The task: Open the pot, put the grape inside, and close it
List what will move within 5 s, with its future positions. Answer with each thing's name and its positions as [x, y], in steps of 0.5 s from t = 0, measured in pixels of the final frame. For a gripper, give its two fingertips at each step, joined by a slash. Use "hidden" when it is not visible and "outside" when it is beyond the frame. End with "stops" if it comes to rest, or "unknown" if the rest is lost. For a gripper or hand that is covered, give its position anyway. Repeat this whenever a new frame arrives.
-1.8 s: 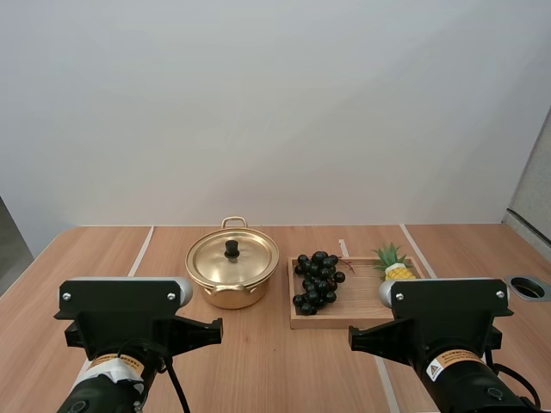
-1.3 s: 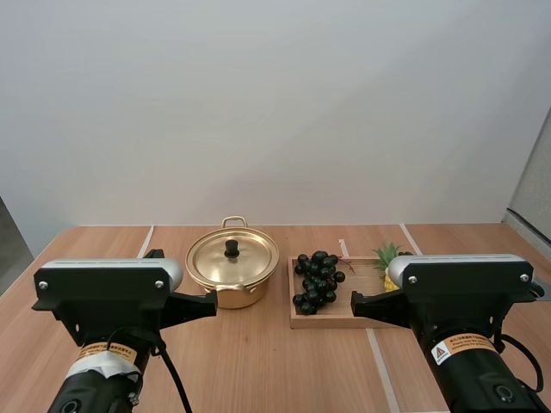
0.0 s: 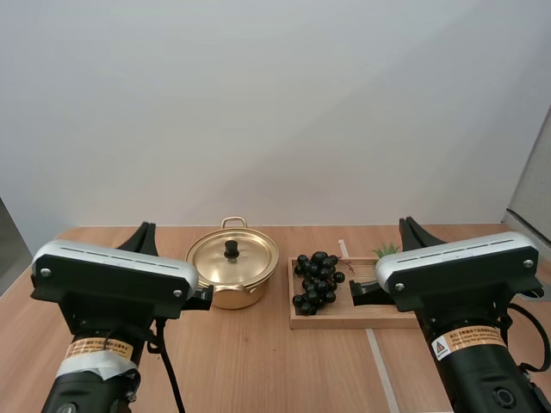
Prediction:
robot's left gripper: [148, 228]/[148, 228] [80, 109]/[80, 109] outside outside outside outside/[164, 1] [143, 45]/[199, 55] [180, 134]/[225, 140] [193, 193]/[233, 202] [206, 202]/[242, 213] [210, 216]/[244, 226]
robot's right gripper: [410, 223]/[410, 223] [452, 130]/[452, 130] outside outside outside outside outside stops

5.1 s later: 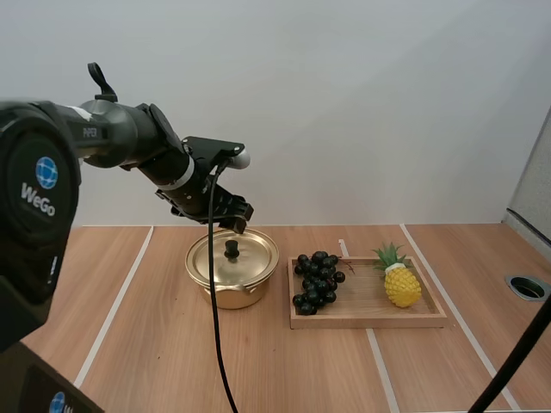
gold pot lid with black knob: [232, 256] [233, 256] [234, 254] [234, 221] [218, 126] [150, 15] hidden hidden hidden hidden hidden
robot's left gripper: [210, 219]/[244, 228] [212, 236]/[244, 245] [227, 248]/[239, 251] [229, 224]/[242, 226] [215, 120]/[231, 124] outside/[159, 2] outside outside stops
robot's right gripper: outside outside outside outside outside [363, 13]/[420, 13] [337, 117]/[381, 120] [323, 213]/[362, 217] [314, 262]/[350, 258] [312, 279]/[347, 272] [310, 283]/[336, 279]

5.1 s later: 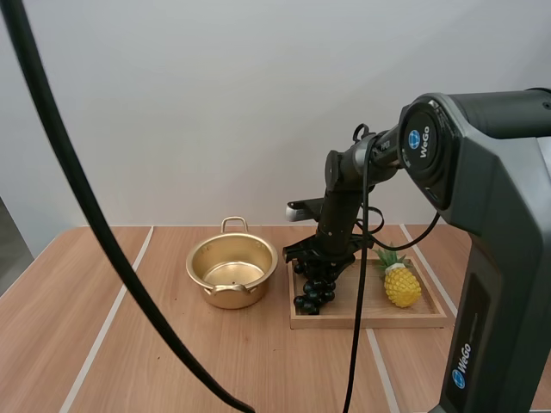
bunch of dark grapes: [316, 282] [320, 252] [309, 197] [276, 169] [236, 207] [237, 229] [235, 250] [233, 261] stops
robot's right gripper: [313, 282]/[333, 278] [315, 245]/[334, 241] [310, 169]/[329, 164] [262, 155]/[280, 149] [229, 198]/[245, 189] [230, 222]/[245, 215] [228, 249]/[242, 242] [231, 273]/[244, 266] [231, 276]/[245, 269] [221, 276]/[250, 265] [211, 241]/[242, 230]

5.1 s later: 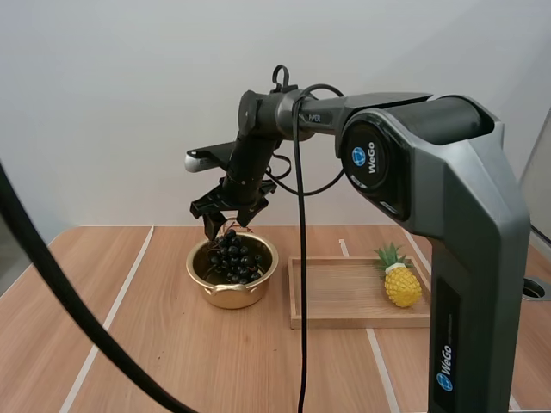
gold pot lid with black knob: hidden hidden hidden hidden [162, 38] [208, 142] [220, 192] [224, 222] [223, 241] [220, 249] [222, 254]
robot's left gripper: outside outside outside outside [152, 24]/[173, 29] [197, 131]/[213, 134] [217, 180]/[231, 181] [218, 212]/[230, 214] [225, 241]/[237, 243] [224, 247]/[236, 251] [219, 245]/[231, 249]
robot's right gripper: [210, 233]/[242, 222] [235, 166]/[240, 164] [325, 60]/[325, 60] outside outside outside outside outside outside outside outside

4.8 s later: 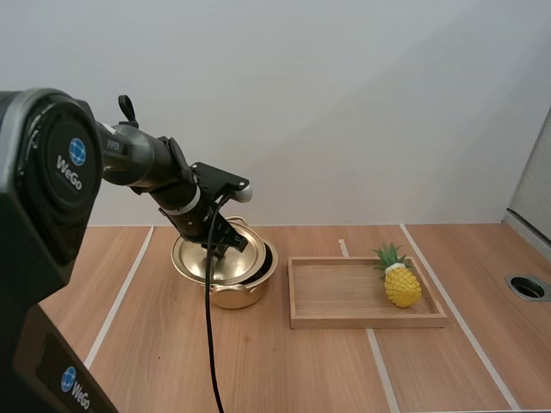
gold pot lid with black knob: [219, 253] [228, 255] [226, 255] [229, 255] [229, 255] [229, 255] [231, 254] stops
robot's left gripper: [214, 244]/[226, 250] [223, 247]/[235, 251] [222, 247]/[234, 251] [225, 248]/[236, 252] [225, 248]/[237, 253] [219, 247]/[242, 255] [231, 213]/[261, 226] [226, 203]/[257, 219] [214, 185]/[247, 201] [170, 19]/[218, 33] outside

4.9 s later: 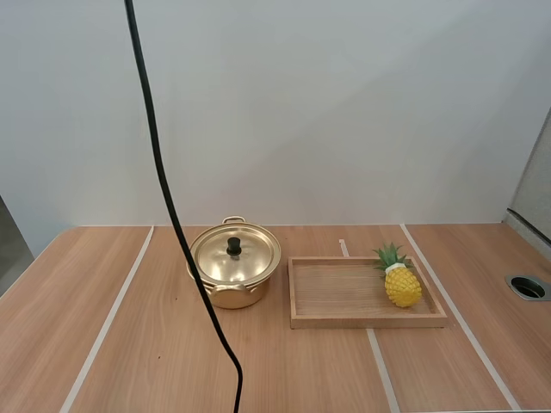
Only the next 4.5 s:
robot's left gripper: outside outside outside [108, 101]/[108, 101] [130, 147]/[130, 147] [136, 186]/[136, 186] [151, 252]/[152, 252] [164, 290]/[170, 290] [163, 289]/[170, 289] [149, 278]/[155, 280]
robot's right gripper: outside outside outside [466, 107]/[466, 107] [450, 166]/[450, 166] [430, 195]/[430, 195] [417, 253]/[417, 253] [405, 299]/[405, 299] stops

